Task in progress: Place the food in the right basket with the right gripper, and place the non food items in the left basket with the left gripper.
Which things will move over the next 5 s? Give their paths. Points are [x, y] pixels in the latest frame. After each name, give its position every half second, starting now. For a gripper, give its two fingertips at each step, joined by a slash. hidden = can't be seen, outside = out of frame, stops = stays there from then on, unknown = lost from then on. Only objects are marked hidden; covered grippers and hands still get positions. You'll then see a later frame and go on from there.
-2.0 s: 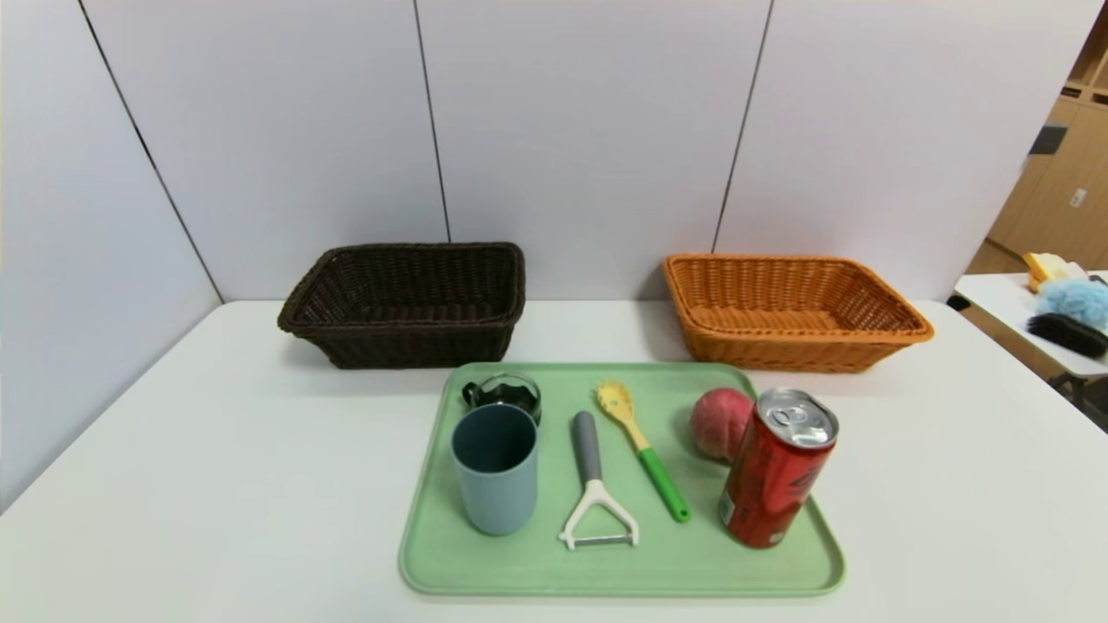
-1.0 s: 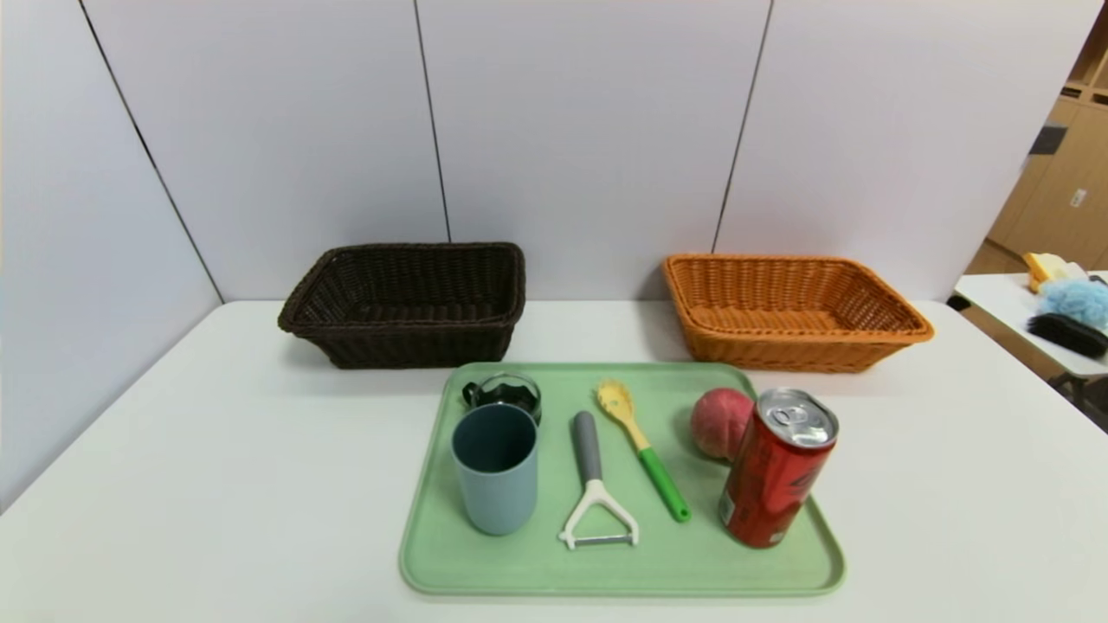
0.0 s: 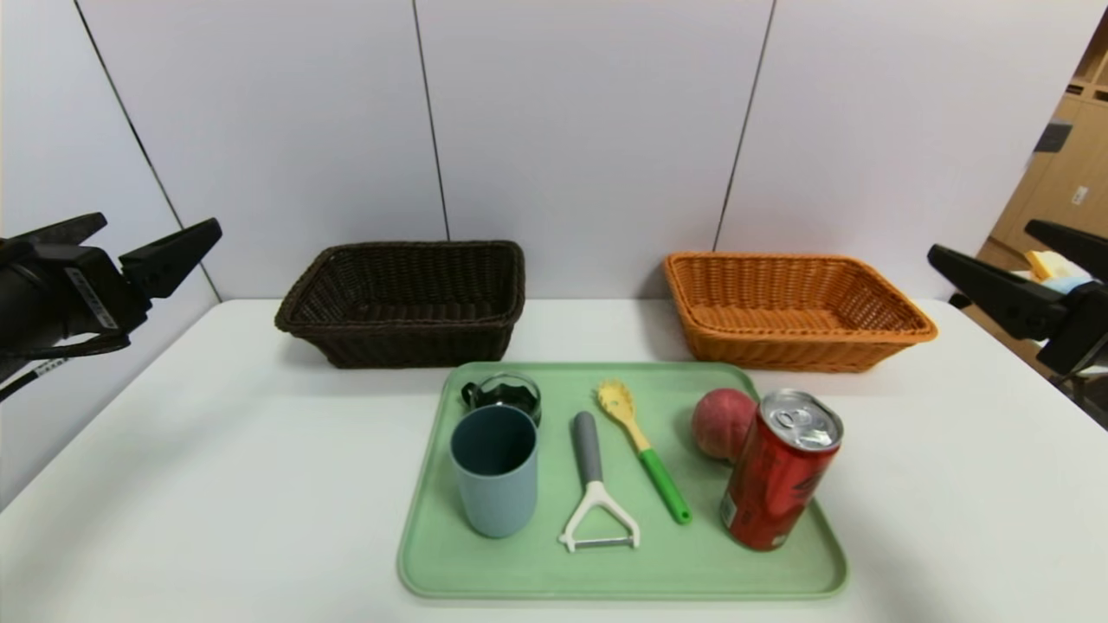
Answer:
red soda can: [777, 469] [777, 469] [777, 469] [777, 469] [777, 469] [777, 466] [777, 462] [777, 456] [779, 420] [786, 381] [811, 332]
robot's left gripper: [102, 230]/[207, 233] [127, 251]/[227, 254] [129, 275]/[229, 278] [126, 284]/[226, 287] [123, 293]/[223, 297] [119, 296]/[221, 301] [120, 298]/[221, 303] [118, 302]/[220, 307] [115, 306]/[217, 312] [113, 314]/[216, 319] [107, 313]/[211, 318]
robot's right gripper: [947, 258]/[1038, 235] [916, 445]/[955, 374] [918, 525]/[953, 442] [900, 578]/[932, 489] [845, 561]/[875, 473] [793, 517]/[823, 438] [749, 495]/[782, 425] [733, 469]/[755, 425] [736, 482]/[752, 444] [753, 378]/[774, 350] [831, 186]/[861, 181]

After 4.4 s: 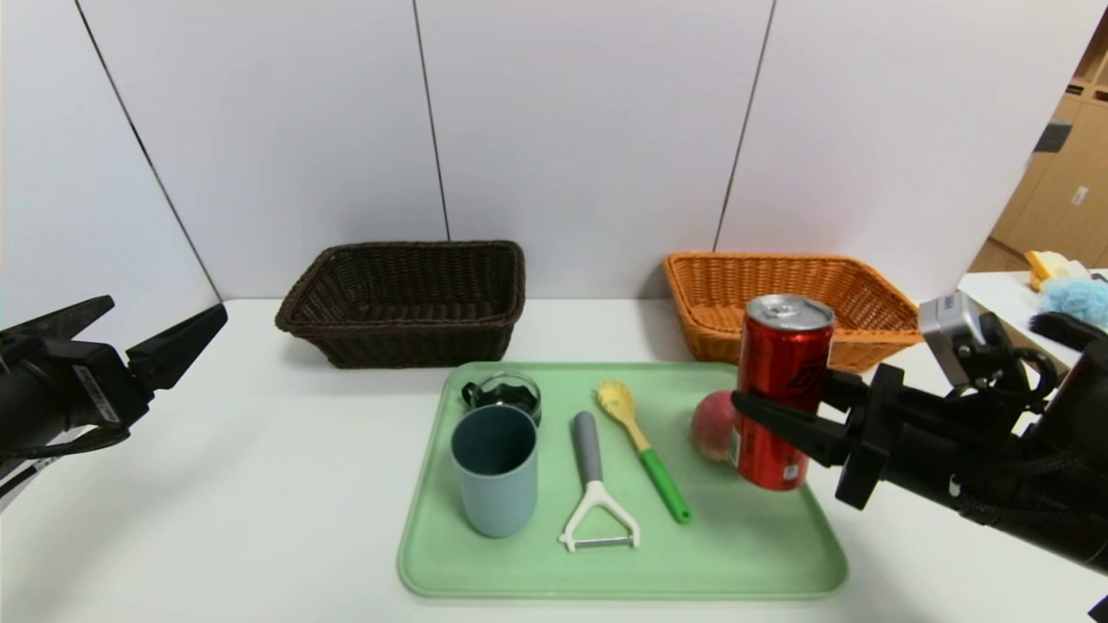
red soda can: [781, 391] [806, 342] [832, 293] [854, 249] [834, 266] [813, 283] [792, 288] [771, 292] [755, 317] stops
robot's left gripper: [113, 313]/[216, 318] [109, 314]/[213, 319] [105, 315]/[209, 320] [110, 321]/[212, 325] [115, 327]/[216, 330] [119, 328]/[219, 331] [121, 329]/[221, 332] [122, 331]/[222, 334] [123, 344]/[222, 347] [121, 349]/[221, 352] [122, 357]/[221, 361]
robot's right gripper: [748, 406]/[767, 375] [812, 217]/[840, 208] [856, 191]/[890, 190] [833, 241]/[865, 239] [822, 251]/[853, 249] [815, 251]/[856, 248] [821, 232]/[876, 229] [826, 200]/[890, 201] [815, 364]/[889, 361] [771, 400]/[847, 389] [722, 399]/[795, 389]

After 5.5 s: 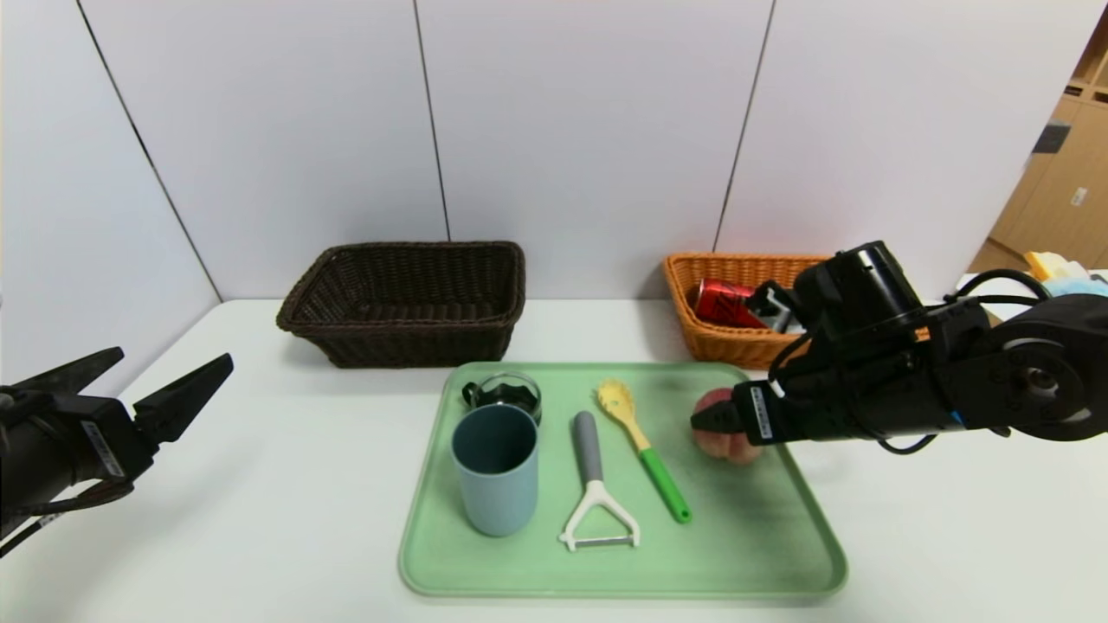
pink peach: [729, 426] [731, 424] [732, 422] [769, 360] [806, 298] [834, 260] [842, 275] [848, 300] [845, 304] [843, 308] hidden
robot's right gripper: [706, 422]/[778, 410] [702, 419]/[761, 409] [707, 420]/[751, 412] [706, 295]/[751, 286] [802, 215]/[849, 208] [813, 256]/[857, 251] [826, 269]/[869, 266] [827, 287]/[868, 285] [821, 291]/[876, 287] [796, 258]/[861, 253] [666, 264]/[738, 257]

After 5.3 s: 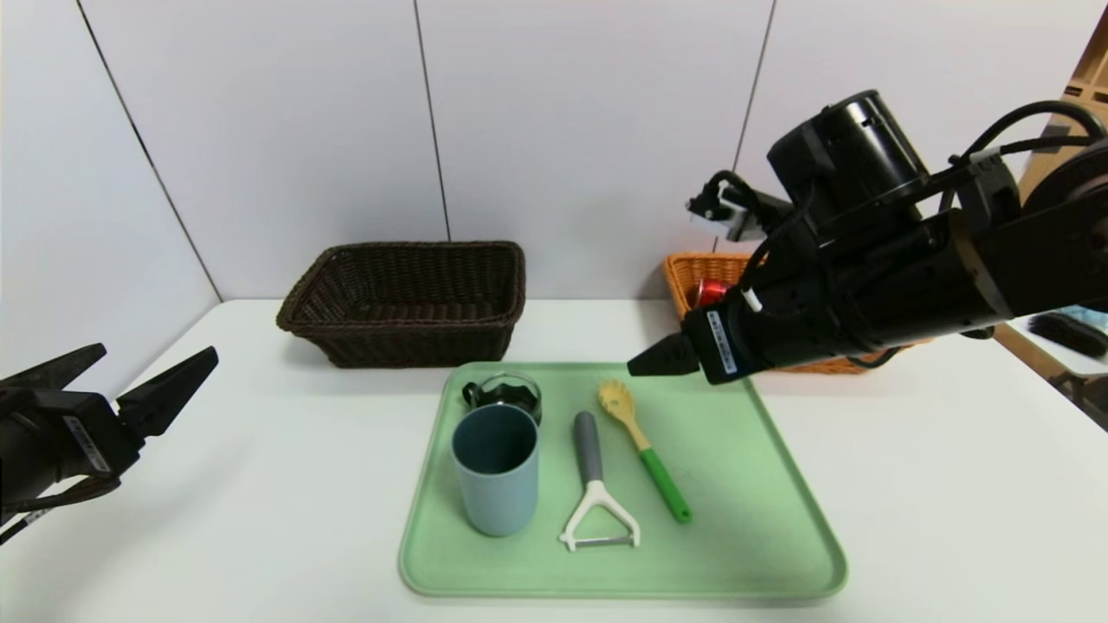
yellow pasta spoon with green handle: [642, 448] [642, 448] [642, 448] [642, 447] [643, 428] [645, 400] [647, 373] [584, 286] [499, 178] [461, 198] [457, 251]
robot's right gripper: [643, 358]/[717, 335] [654, 425]/[723, 392] [632, 447]/[694, 405] [635, 469]/[696, 426] [644, 470]/[685, 440] [665, 457]/[669, 454] [665, 424]/[669, 421] [630, 292]/[635, 290] [518, 203]/[523, 201] [468, 217]/[472, 215] [468, 258]/[472, 256]

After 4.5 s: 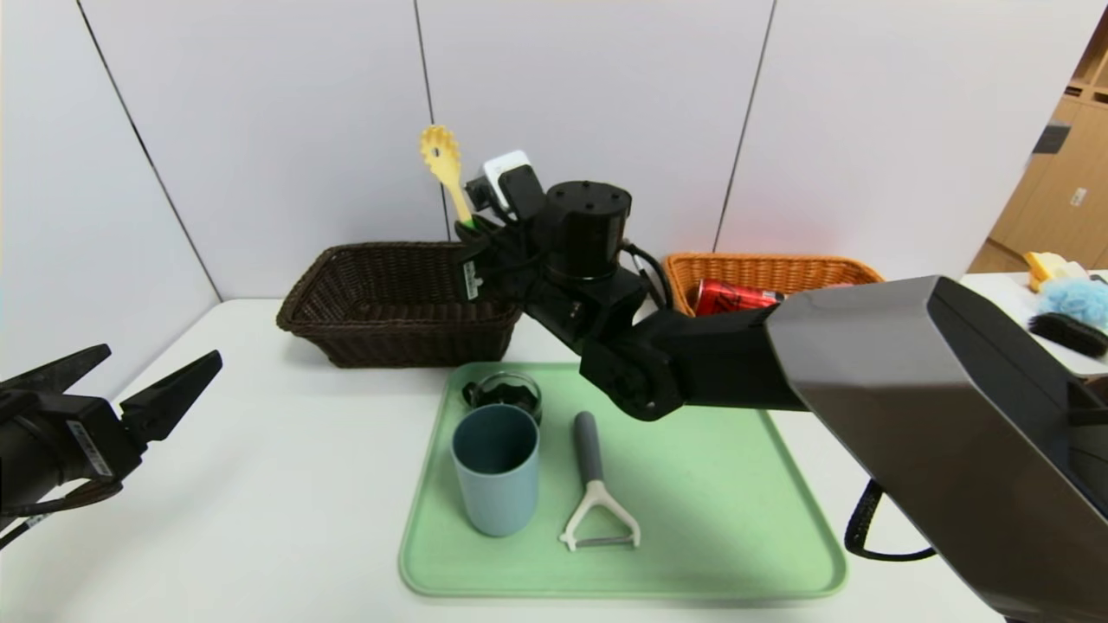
yellow pasta spoon with green handle: [459, 199] [456, 255] [454, 311] [449, 323] stops
robot's left gripper: [109, 361]/[211, 364] [108, 358]/[210, 361] [109, 359]/[210, 362] [108, 358]/[209, 360] [100, 329]/[201, 329] [176, 318]/[266, 329] [332, 355]/[408, 394] [390, 406]/[461, 473] [424, 441]/[490, 511] [431, 445]/[496, 514] [436, 449]/[499, 523]
robot's right gripper: [467, 221]/[472, 219] [468, 260]/[472, 258] [456, 269]/[486, 254] [457, 240]/[512, 215] [613, 151]/[683, 128] [835, 226]/[929, 206] [946, 285]/[1061, 275] [949, 324]/[1064, 314] [945, 333]/[1058, 322] stops

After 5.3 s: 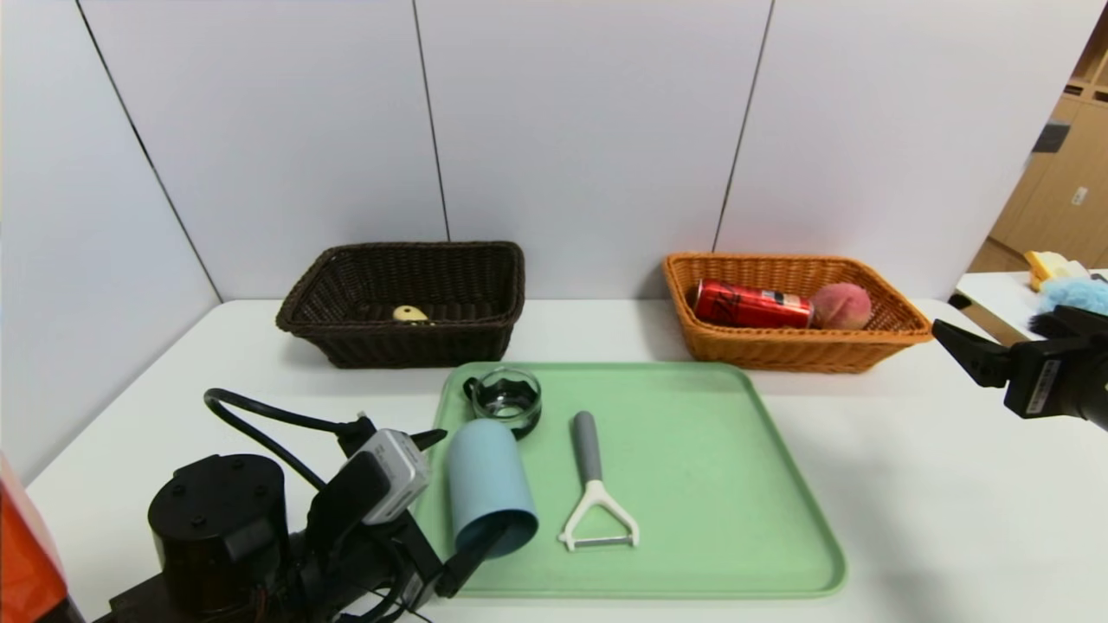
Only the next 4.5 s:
blue plastic cup: [490, 490] [490, 490] [484, 486] [507, 483] [508, 437] [483, 289] [401, 213] [343, 248] [345, 276] [353, 286]
robot's left gripper: [443, 445]/[502, 525] [449, 430]/[509, 506] [463, 447]/[494, 486] [475, 465]/[478, 468] [478, 417]/[481, 420] [432, 271]/[435, 273] [354, 200]/[357, 201] [301, 247]/[303, 248] [317, 267]/[320, 268] [319, 273]/[327, 276]
robot's right gripper: [945, 332]/[1058, 319] [946, 337]/[1058, 324] [946, 338]/[1058, 325] [945, 341]/[1057, 327] [942, 345]/[1053, 331] [941, 352]/[1051, 337] [943, 353]/[1053, 339] [946, 362]/[1057, 348] stops

